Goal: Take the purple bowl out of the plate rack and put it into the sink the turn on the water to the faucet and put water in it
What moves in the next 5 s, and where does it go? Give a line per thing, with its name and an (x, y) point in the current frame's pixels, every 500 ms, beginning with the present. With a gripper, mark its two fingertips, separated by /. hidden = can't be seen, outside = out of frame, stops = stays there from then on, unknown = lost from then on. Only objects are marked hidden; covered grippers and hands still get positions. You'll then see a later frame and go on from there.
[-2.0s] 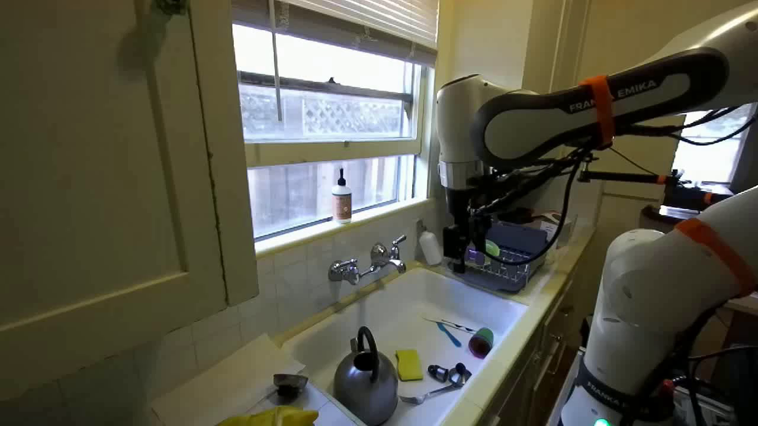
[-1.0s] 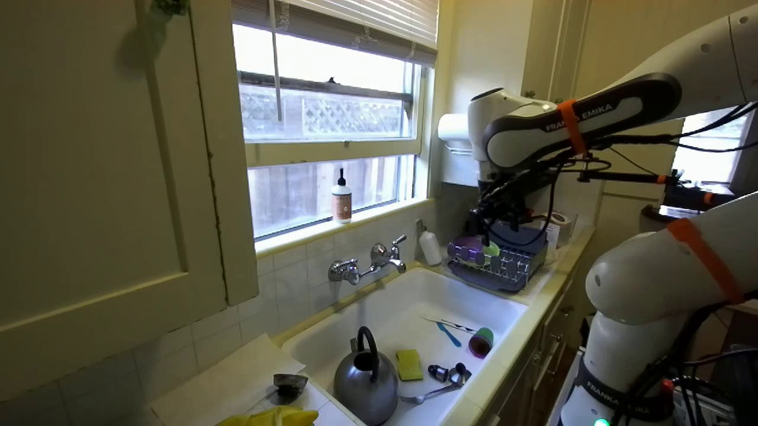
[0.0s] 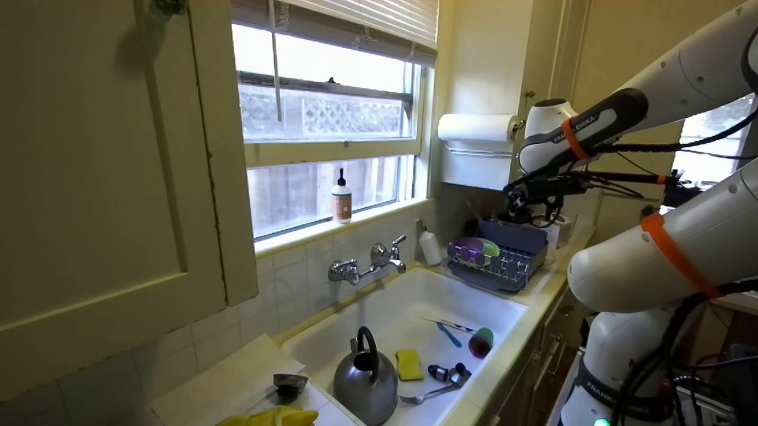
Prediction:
gripper: (546, 218)/(515, 221) (535, 213)/(507, 213) (511, 215)/(487, 210) (503, 212)/(480, 208) (507, 218)/(484, 214) (506, 228)/(483, 225) (498, 235)/(477, 234) (494, 242)/(474, 241) (486, 245)/(477, 244) (486, 249)/(480, 249) (488, 241)/(487, 241)

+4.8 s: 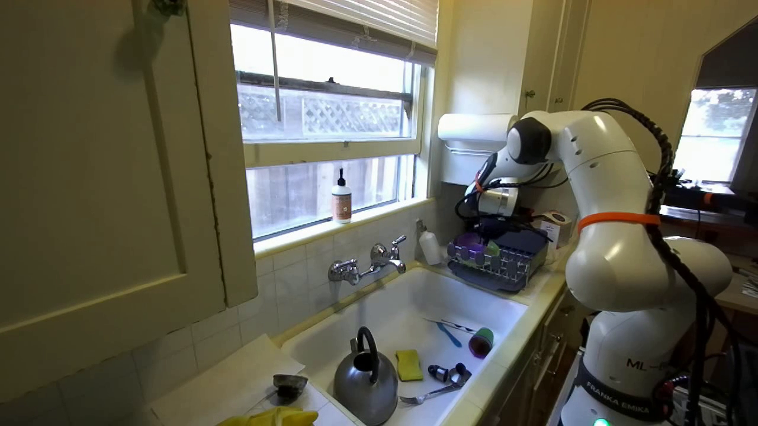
purple bowl: (469, 246) (470, 235) (462, 237) (449, 244) (436, 251) (430, 268) (423, 285) (417, 301) (413, 311) (412, 315) (407, 326)
gripper: (486, 244)/(485, 244) (488, 237)/(487, 237) (474, 227)/(473, 227) (455, 239)/(454, 239) (449, 251)/(449, 251) (444, 265)/(444, 265) (436, 287)/(435, 287) (430, 298)/(429, 298) (425, 310)/(424, 310) (424, 312)/(423, 312) (418, 323)/(418, 324)

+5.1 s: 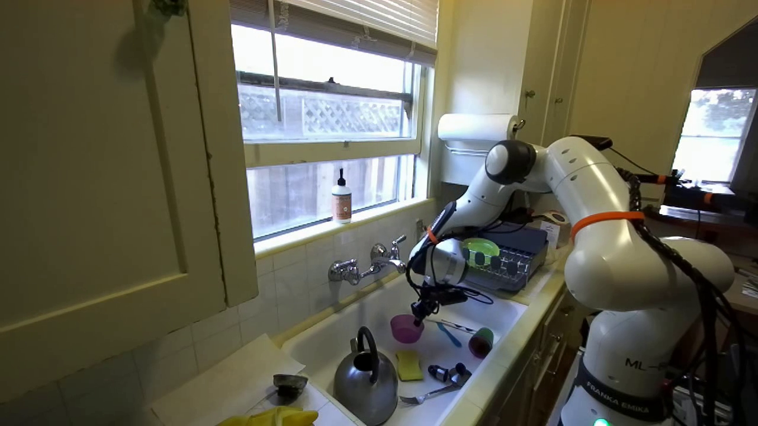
gripper: (418, 325)/(417, 325) (415, 328)/(415, 328) (413, 328)/(409, 330) (416, 324)/(403, 328) (419, 331)/(404, 332) (420, 335)/(405, 336) (420, 332)/(405, 333) (426, 327)/(411, 329) (435, 326)/(420, 328) (429, 329)/(416, 331) (416, 336)/(412, 336)

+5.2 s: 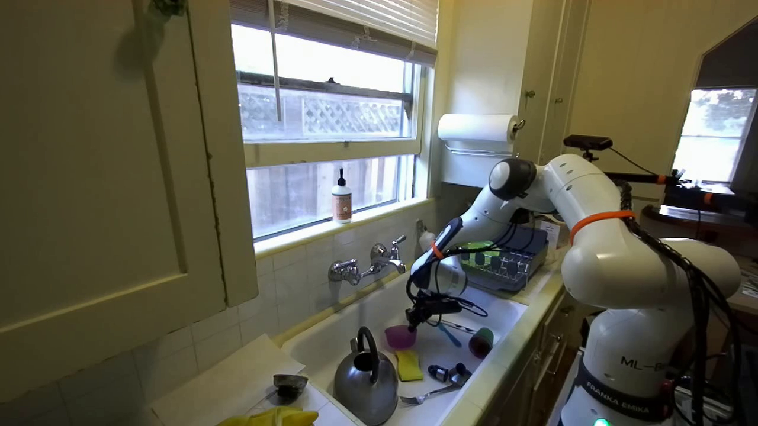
purple bowl: (400, 336) (400, 335) (399, 335) (403, 339) (408, 344) (412, 349) stops
yellow sponge: (409, 364) (409, 364) (409, 364) (412, 370) (417, 376) (420, 381) stops
gripper: (412, 331)/(411, 331) (410, 328)/(409, 328) (407, 326)/(406, 326) (403, 332)/(402, 333) (409, 342)/(408, 343) (420, 339)/(420, 340) (425, 339)/(423, 341) (430, 331)/(421, 339) (438, 324)/(424, 332) (445, 316)/(430, 321) (447, 290)/(432, 290)

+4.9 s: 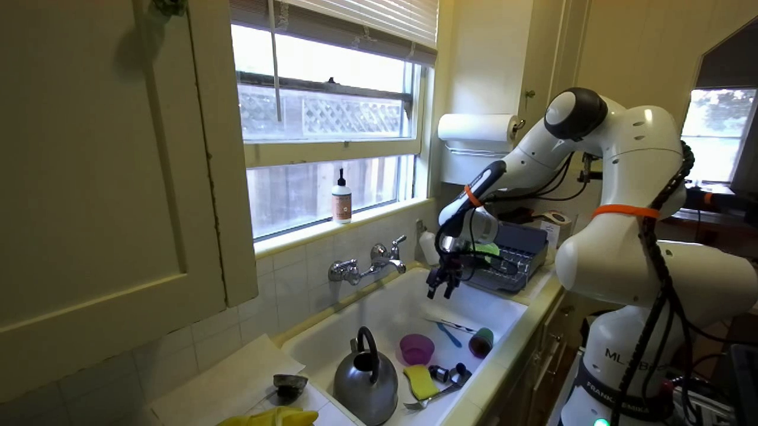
gripper: (446, 299)/(431, 299) (447, 272)/(432, 272) (434, 262)/(423, 265) (423, 259)/(412, 265) (410, 252)/(399, 258) (402, 249)/(390, 251) (405, 256)/(393, 255) (401, 261)/(389, 259) (404, 271)/(390, 268) (408, 271)/(392, 268) (412, 269)/(395, 267)

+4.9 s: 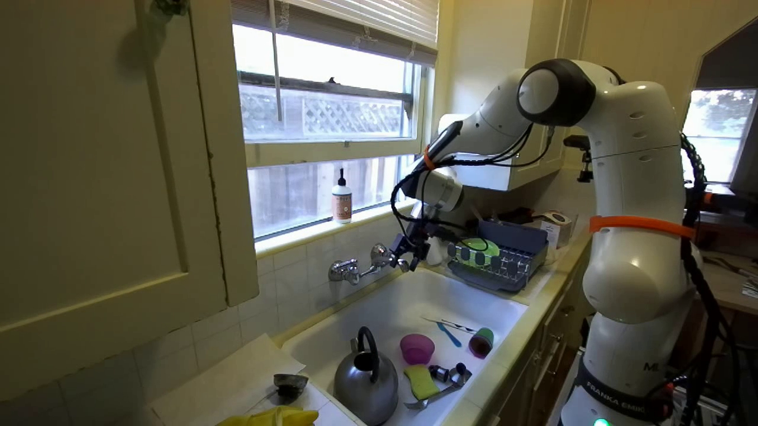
gripper: (411, 270)/(394, 268) (415, 267)/(399, 267) (418, 265)/(402, 266) (419, 264)/(404, 266) (422, 263)/(407, 265) (424, 262)/(409, 266) (425, 260)/(410, 265) (420, 247)/(407, 251) (393, 235)/(379, 237) (380, 238)/(366, 238) (373, 234)/(356, 231)

